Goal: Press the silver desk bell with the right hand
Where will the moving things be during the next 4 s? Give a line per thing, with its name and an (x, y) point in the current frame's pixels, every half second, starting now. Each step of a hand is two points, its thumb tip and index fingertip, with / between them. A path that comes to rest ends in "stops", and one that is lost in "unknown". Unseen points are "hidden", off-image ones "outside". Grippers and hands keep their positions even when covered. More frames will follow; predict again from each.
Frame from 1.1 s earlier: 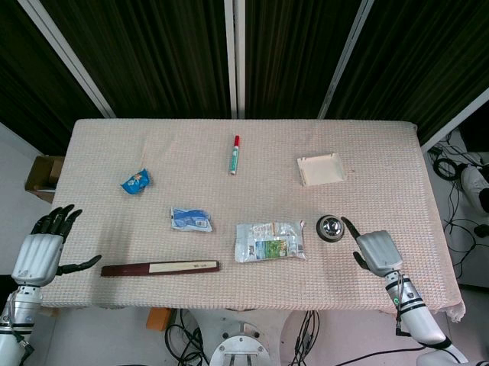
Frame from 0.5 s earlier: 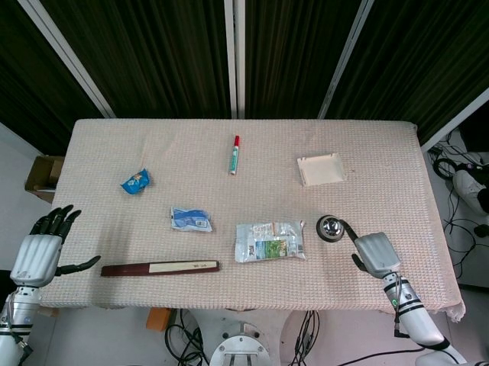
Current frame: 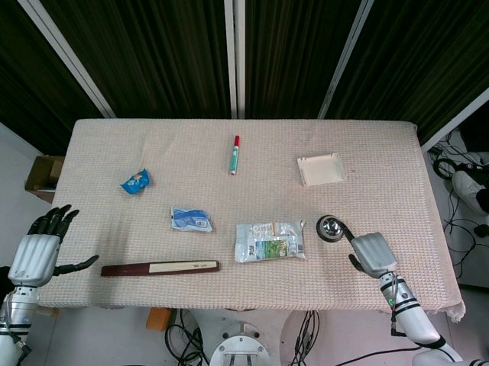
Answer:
right robot hand: (350, 255)/(334, 220) (349, 255)/(335, 221) (348, 255)/(334, 220) (348, 256)/(335, 222) (348, 256)/(335, 221) (345, 253)/(334, 219) (347, 256)/(333, 221) (350, 256)/(335, 220) (417, 265)/(420, 223)

